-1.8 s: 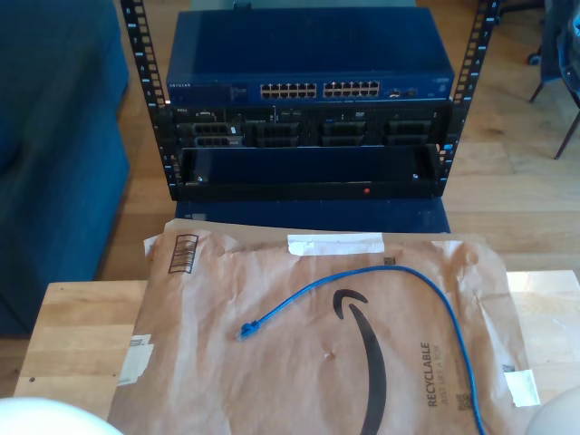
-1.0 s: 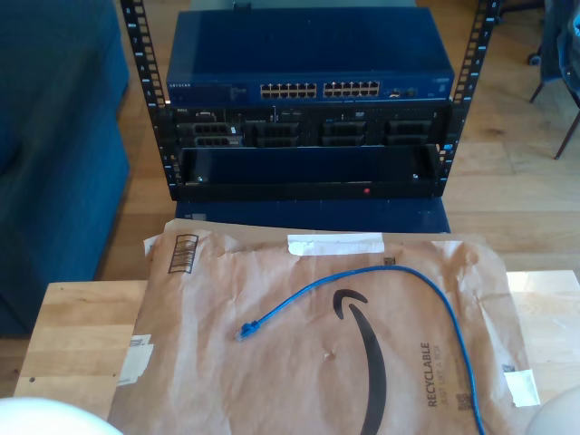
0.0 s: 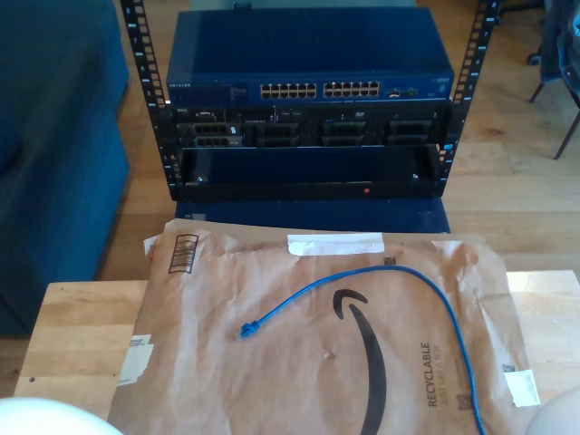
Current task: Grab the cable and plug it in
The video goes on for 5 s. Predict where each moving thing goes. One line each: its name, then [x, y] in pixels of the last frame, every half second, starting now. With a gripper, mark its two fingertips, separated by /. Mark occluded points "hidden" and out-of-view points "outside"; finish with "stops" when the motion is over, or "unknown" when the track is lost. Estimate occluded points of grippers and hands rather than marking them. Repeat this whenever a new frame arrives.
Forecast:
robot's left gripper: outside outside outside outside outside outside outside/[4, 365] [21, 415]/[49, 356] [23, 420]/[51, 363] stops
robot's right gripper: outside outside outside outside outside outside [415, 179]/[459, 223] [280, 252]/[322, 284] [252, 292]/[290, 326] [258, 308]/[289, 343] [258, 312]/[284, 342]

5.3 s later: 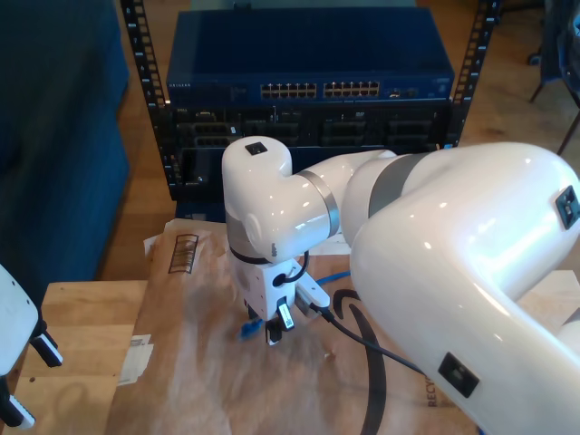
blue ethernet cable: [408, 295] [408, 296] [443, 292] [478, 282] [497, 268] [517, 254] [511, 243] [500, 237] [488, 240] [480, 242] [479, 242]
robot's left gripper: [25, 419]/[52, 362] [24, 419]/[52, 362] [49, 395]/[72, 340] [158, 350]/[174, 299] [238, 289]/[247, 240] [260, 275]/[268, 227] [292, 194]/[298, 139] [344, 147]/[353, 87] [346, 120]/[353, 60] [333, 109]/[339, 60] [340, 102]/[343, 79]
robot's right gripper: [258, 312]/[276, 335] [263, 321]/[270, 329] [305, 260]/[307, 265] [399, 220]/[400, 225] [445, 177]/[446, 182] [448, 109]/[448, 114] [443, 87]/[443, 92] [422, 78]/[422, 83] [377, 95]/[377, 100] [377, 108]/[377, 113] [377, 107]/[376, 112]

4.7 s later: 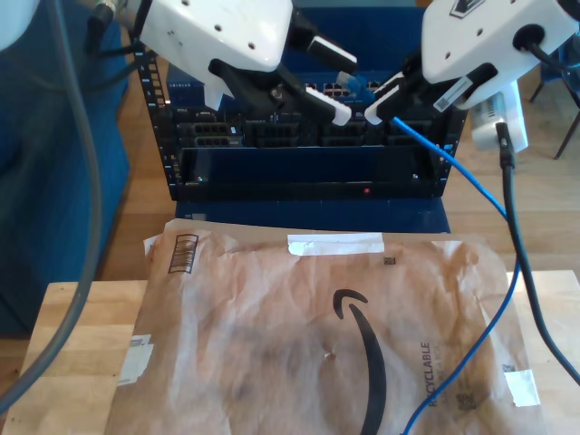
blue ethernet cable: [480, 242] [478, 242] [450, 236] [416, 227] [426, 232] [433, 236] [431, 235] [428, 234] [426, 234] [432, 231] [445, 228]
robot's left gripper: [335, 108]/[340, 65] [344, 99]/[345, 83] [343, 87]/[344, 80] [293, 85]/[293, 82] [288, 75]/[290, 74] [287, 61]/[290, 61] [277, 53]/[282, 54] [262, 54]/[268, 55] [260, 53]/[266, 54] [260, 48]/[267, 49] [267, 53]/[274, 54]
robot's right gripper: [377, 107]/[377, 112] [376, 107]/[376, 112] [385, 83]/[383, 123] [410, 15]/[411, 97] outside/[422, 79] outside/[397, 72] [324, 9]/[331, 118] [316, 1]/[322, 114] outside/[320, 96] [312, 14]/[313, 82] [311, 17]/[310, 73]

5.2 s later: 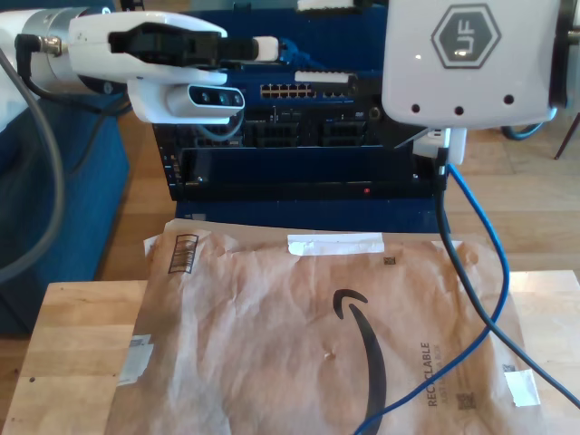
blue ethernet cable: [453, 226] [431, 236] [468, 214] [471, 208] [492, 199] [522, 231] [550, 263] [562, 285] [562, 290] [562, 296] [562, 299]
robot's left gripper: [270, 56]/[277, 58] [268, 47]/[275, 49] [267, 48]/[274, 50] [242, 40]/[280, 52] [206, 63]/[227, 75] [104, 149]/[109, 136] outside outside outside outside outside
robot's right gripper: [312, 18]/[311, 74] [290, 29]/[290, 84] [292, 33]/[292, 68] [286, 46]/[285, 61] [348, 25]/[346, 37] [462, 45]/[459, 55] [521, 92]/[518, 101] [548, 125]/[546, 134] [547, 127]/[544, 135] [543, 138]/[540, 147] [539, 145]/[536, 154]

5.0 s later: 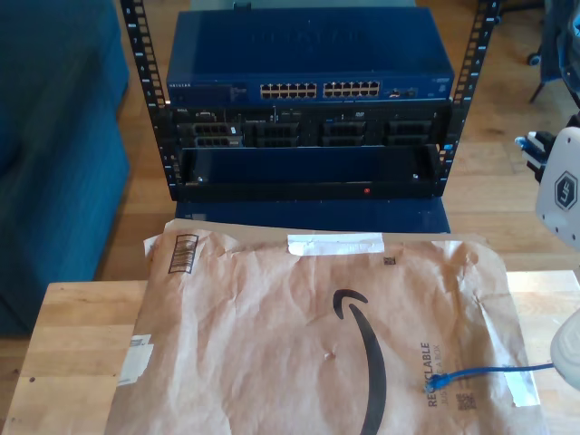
blue ethernet cable: [562, 299] [562, 302] [561, 313] [555, 323] [535, 290] [527, 286] [510, 290] [509, 268] [505, 249] [490, 241] [487, 227]
robot's right gripper: [539, 145]/[536, 154] [538, 150]/[535, 159] [533, 167]/[530, 175] [508, 193]/[506, 201] [473, 144]/[470, 152] [459, 144]/[457, 152] [403, 165]/[402, 173] [390, 139]/[390, 147] [391, 137]/[390, 145] [363, 131]/[362, 137] [374, 103]/[373, 109]

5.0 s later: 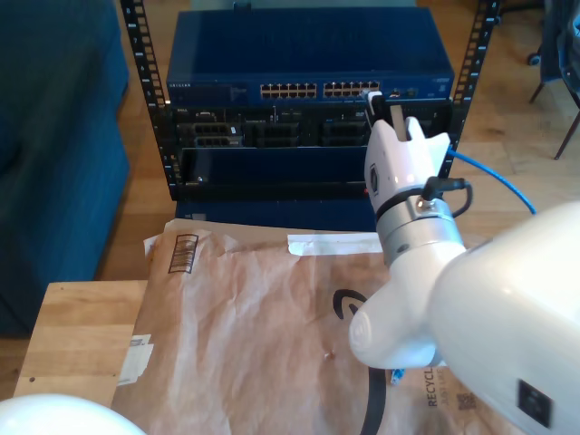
blue ethernet cable: [487, 227] [482, 227] [477, 223] [472, 217] stops
robot's right gripper: [374, 103]/[373, 109] [388, 104]/[387, 110] [391, 108]/[390, 114] [387, 105]/[386, 110] [387, 107]/[386, 112] [394, 101]/[393, 106] [383, 97]/[383, 102] [382, 98]/[381, 103] [375, 95]/[375, 100] stops

